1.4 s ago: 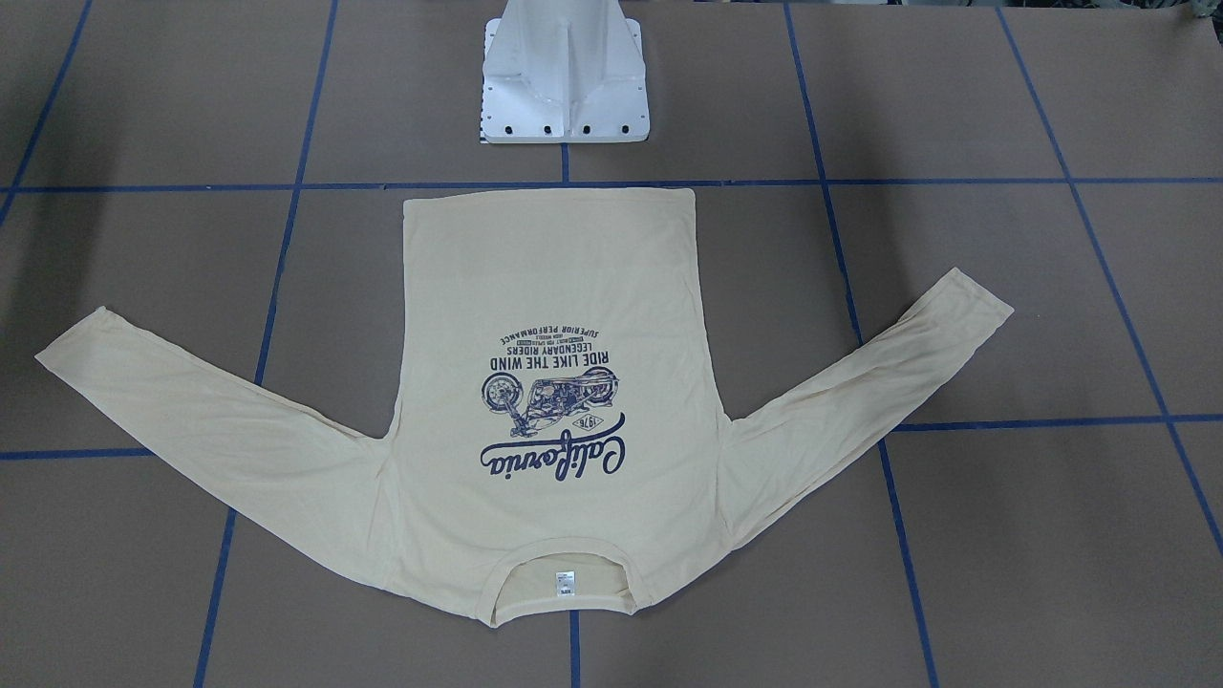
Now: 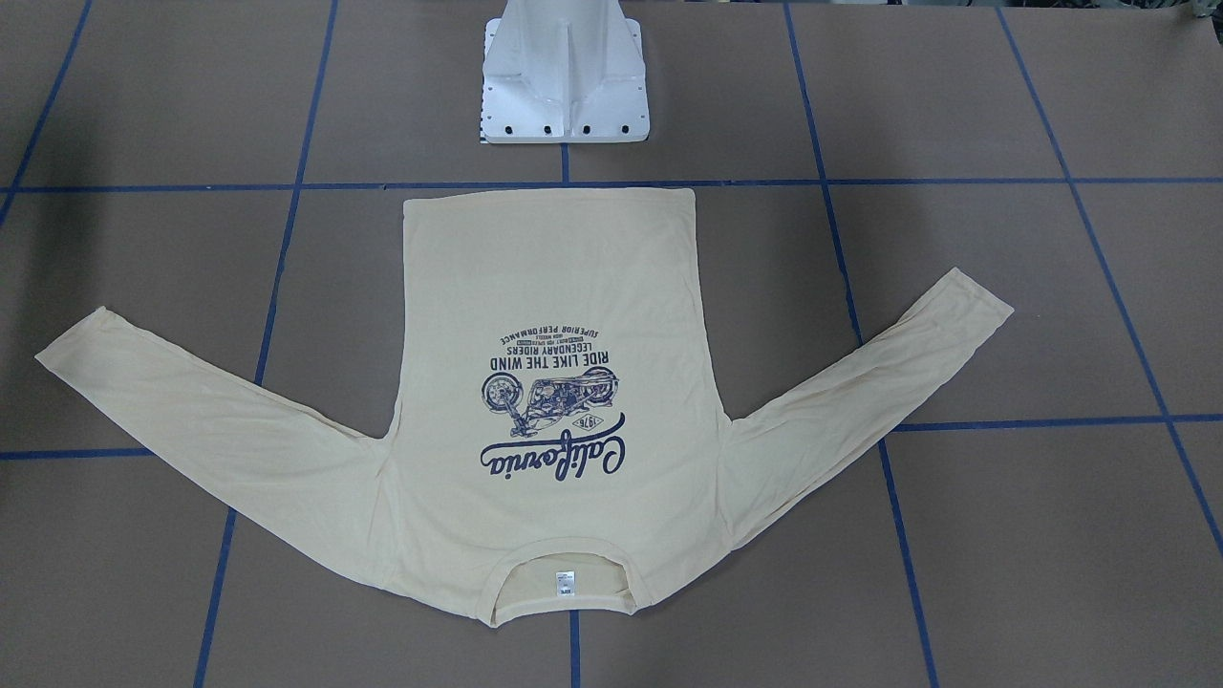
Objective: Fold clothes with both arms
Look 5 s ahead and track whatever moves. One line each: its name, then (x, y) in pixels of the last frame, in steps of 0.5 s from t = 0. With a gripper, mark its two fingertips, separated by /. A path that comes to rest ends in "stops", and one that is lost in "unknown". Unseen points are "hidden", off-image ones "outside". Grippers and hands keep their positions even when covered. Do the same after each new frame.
robot's right gripper: outside outside outside (28, 312)/outside (53, 333)/outside (75, 355)/(28, 361) (75, 362)/(30, 368) (70, 361)/(26, 367) (68, 360)/(27, 365) (72, 357)/(31, 362) (64, 358)/(49, 360)

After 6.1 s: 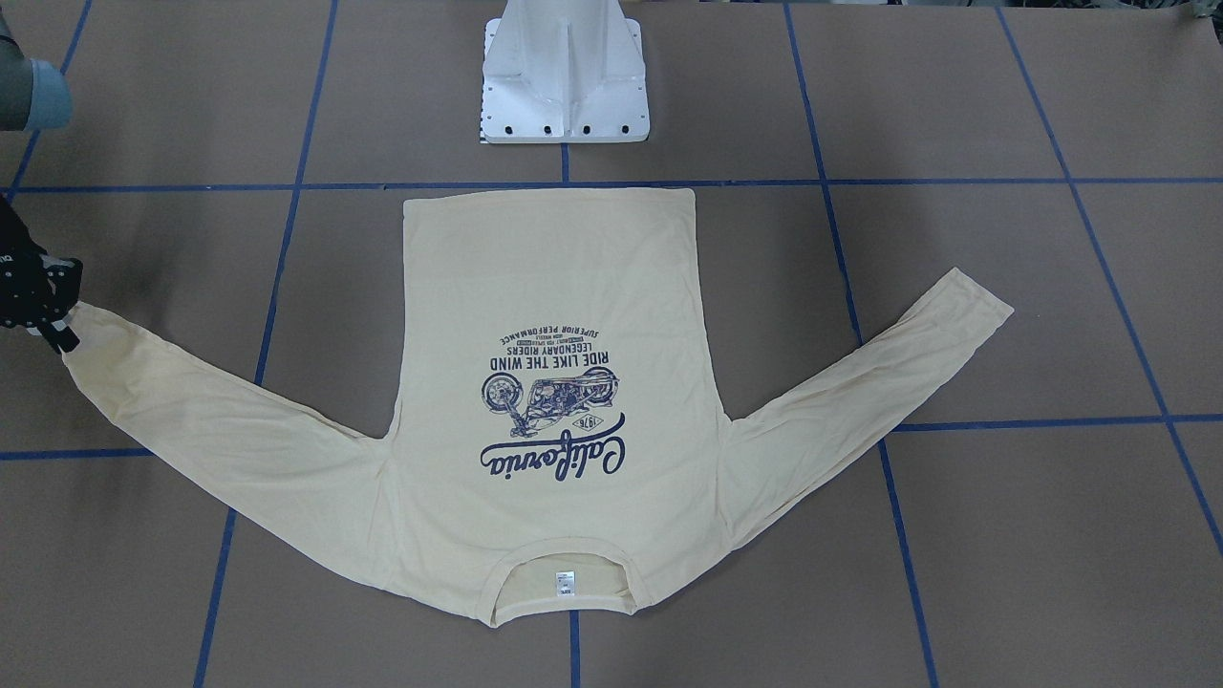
cream long-sleeve printed shirt: (543, 413) (563, 415) (583, 416) (592, 413) stops
robot's left gripper: outside outside outside outside outside outside outside outside/(1140, 243) (1150, 273)/(1076, 250) (1111, 285)/(1042, 270) (1052, 322)/(1008, 317)
robot's right gripper: (92, 346)/(90, 347) (262, 388)/(260, 389) (493, 408)/(491, 408) (700, 434)/(698, 434) (763, 419)/(760, 419) (825, 406)/(761, 400) (777, 390)/(682, 380) (524, 398)/(425, 405) (215, 324)/(109, 348) (10, 269)/outside outside

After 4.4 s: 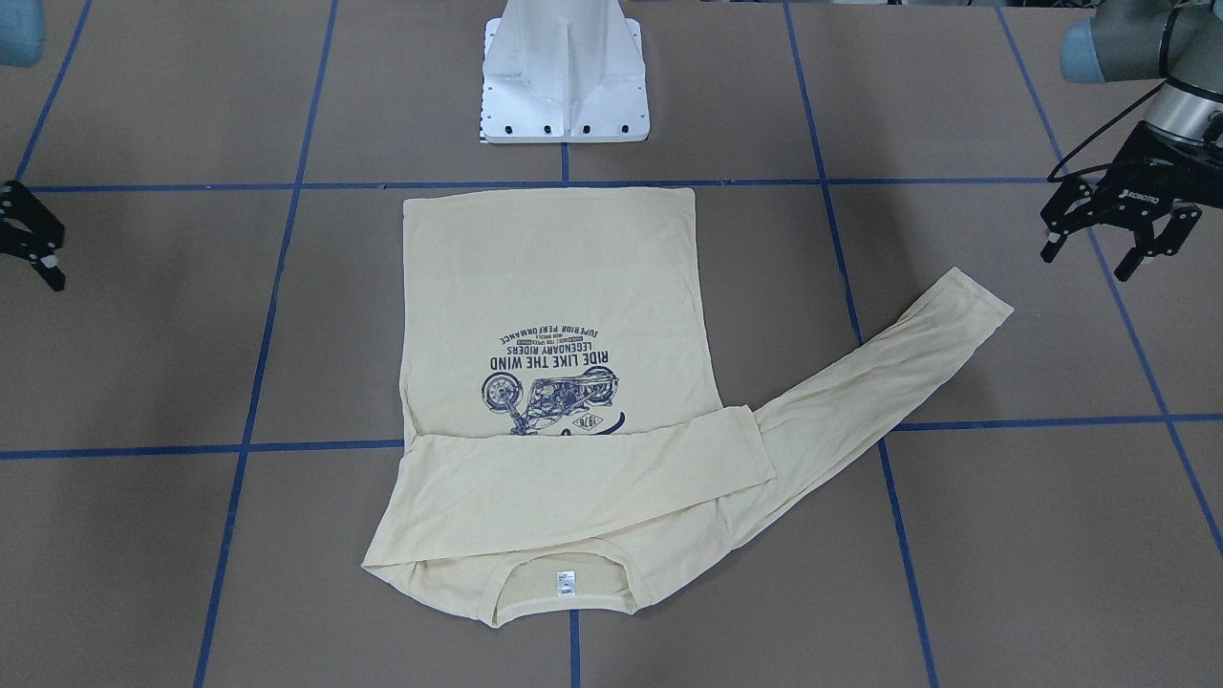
robot's left gripper: (1117, 280)/(1048, 263) (1073, 312)/(1021, 305) (1027, 326)/(994, 322) (1025, 321)/(1000, 318) (1021, 313)/(996, 310) (1019, 312)/(994, 309) (1016, 313)/(998, 311) (1003, 310)/(1002, 310) (974, 284)/(974, 284) (878, 298)/(878, 298) (752, 314)/(751, 314)
robot's right gripper: (52, 286)/outside outside stops

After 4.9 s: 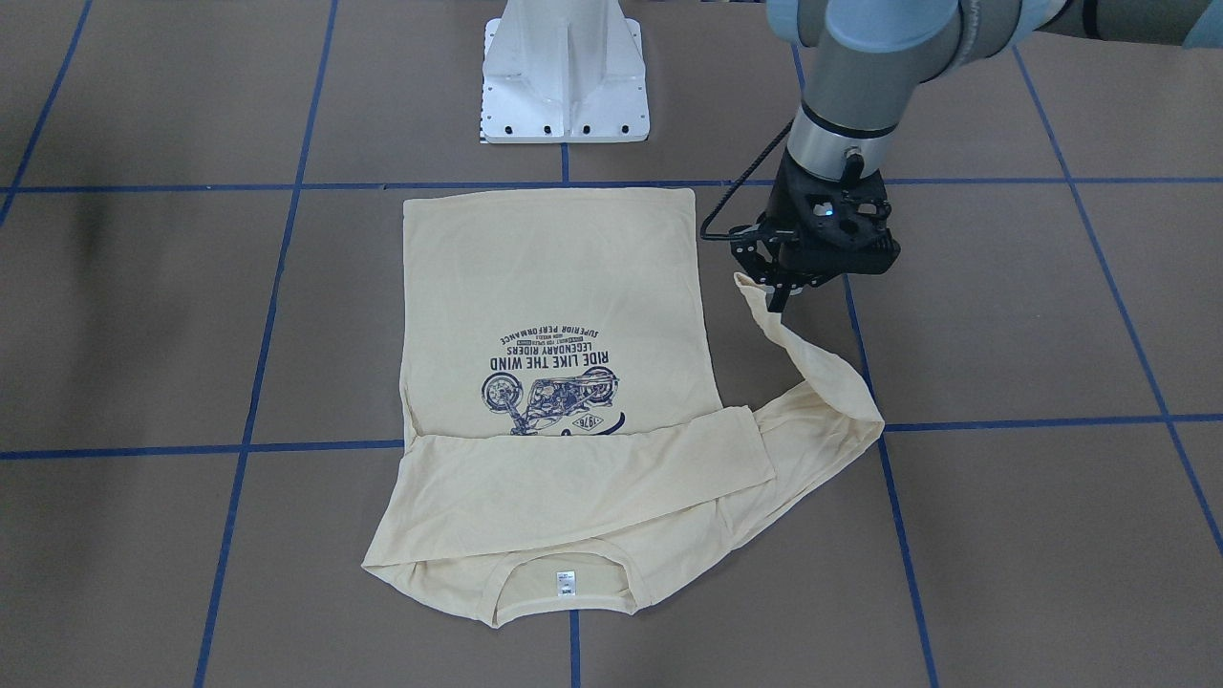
robot's left gripper: (777, 308)/(777, 308) (585, 372)/(584, 372) (463, 422)/(462, 422) (400, 408)/(374, 417) (397, 378)/(306, 394) (535, 355)/(452, 350) (731, 276)/(659, 258) (814, 232)/(745, 218) (750, 187)/(692, 181) (716, 175)/(672, 174) (705, 182)/(672, 181)
robot's right gripper: outside outside outside outside outside (37, 266)/outside (221, 246)/(143, 264) (317, 196)/(243, 201) (360, 178)/(289, 183) stops

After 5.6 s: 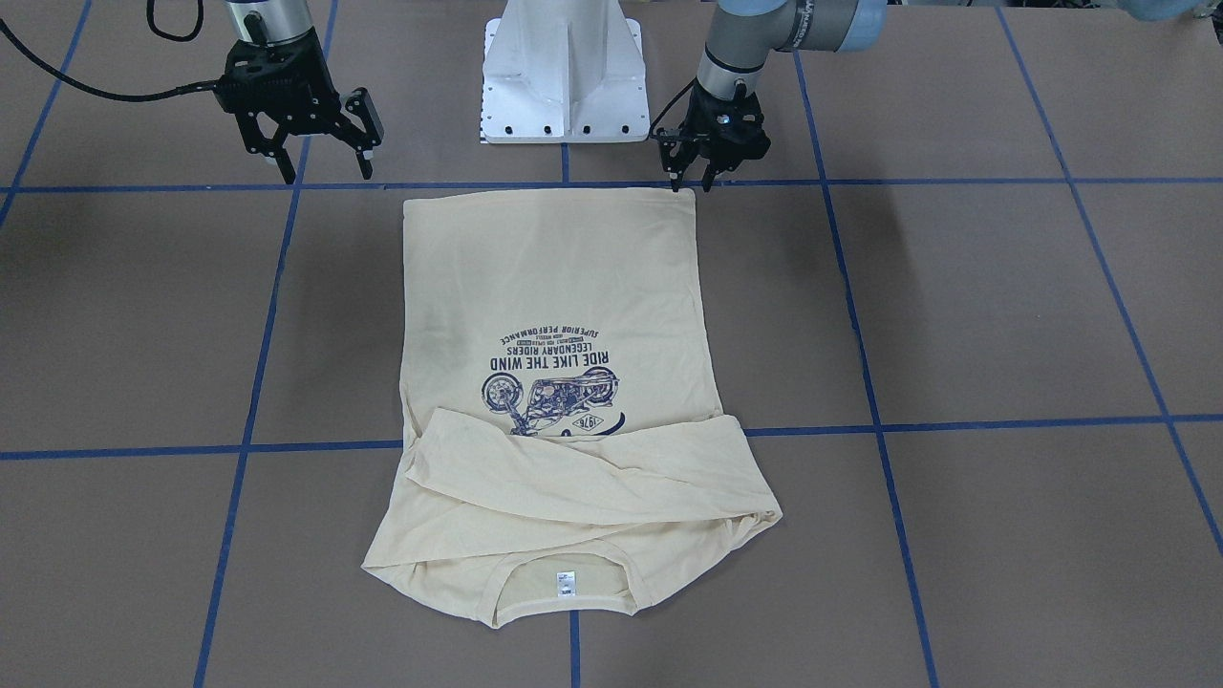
robot's left gripper: (705, 189)/(676, 189) (706, 193)/(680, 194) (697, 197)/(672, 197) (693, 200)/(674, 200) (686, 203)/(685, 203) (685, 201)/(684, 201) (684, 200)/(683, 200) (684, 199)/(683, 199) (684, 198)/(683, 198) (684, 198)/(682, 198) (680, 189)/(679, 189)
robot's right gripper: (366, 178)/(295, 183) (367, 179)/(296, 184) (368, 181)/(298, 185) (368, 181)/(298, 186) (376, 182)/(307, 187) (430, 194)/(368, 196) (434, 196)/(397, 197) (426, 205)/(397, 205) (424, 208)/(397, 208) (420, 208)/(417, 208) (424, 197)/(423, 197)

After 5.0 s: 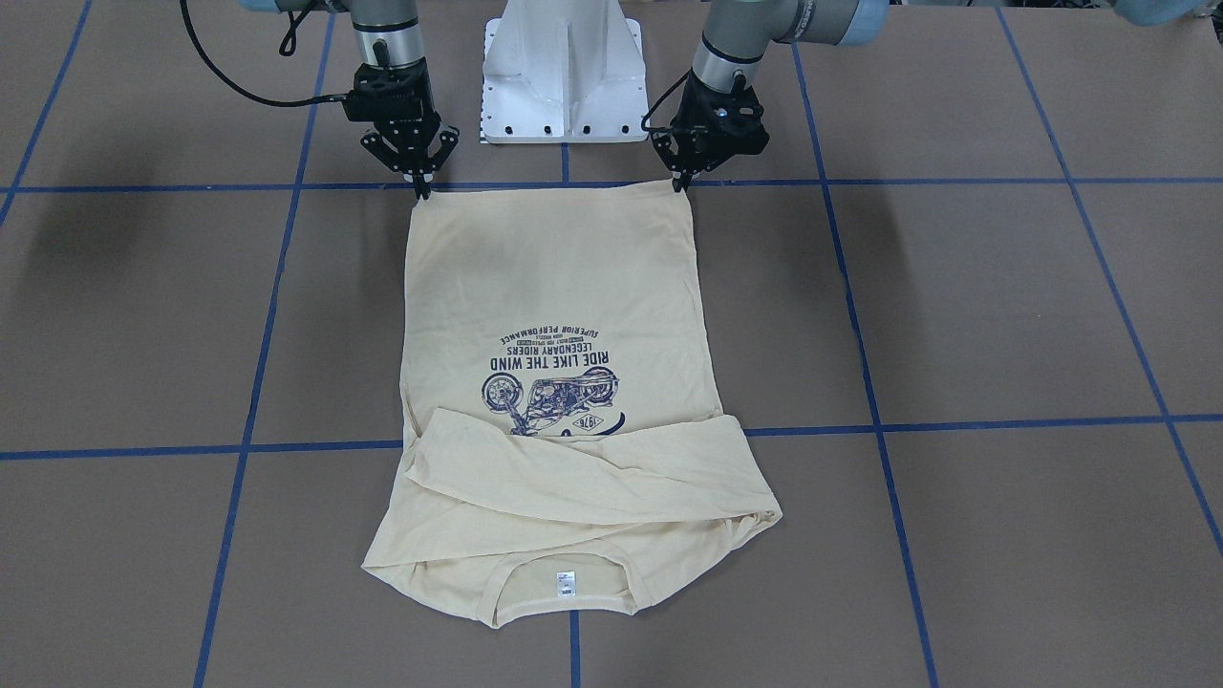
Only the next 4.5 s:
cream long-sleeve printed shirt: (560, 411) (564, 320) (568, 241) (574, 289) (576, 317) (578, 327) stops
robot's left gripper: (680, 186)/(679, 186) (679, 96)/(678, 96) (670, 11)/(669, 11) (672, 139)/(670, 139) (706, 205)/(704, 205) (726, 242)/(725, 242) (737, 300)/(736, 300) (743, 344)/(742, 344) (761, 331)/(717, 334) (757, 265)/(693, 261)
robot's right gripper: (424, 195)/(424, 195) (429, 108)/(429, 108) (429, 39)/(429, 39) (452, 136)/(452, 136) (435, 217)/(434, 217) (432, 280)/(432, 280) (438, 330)/(437, 330) (429, 355)/(428, 355) (451, 352)/(407, 348) (447, 327)/(371, 327)

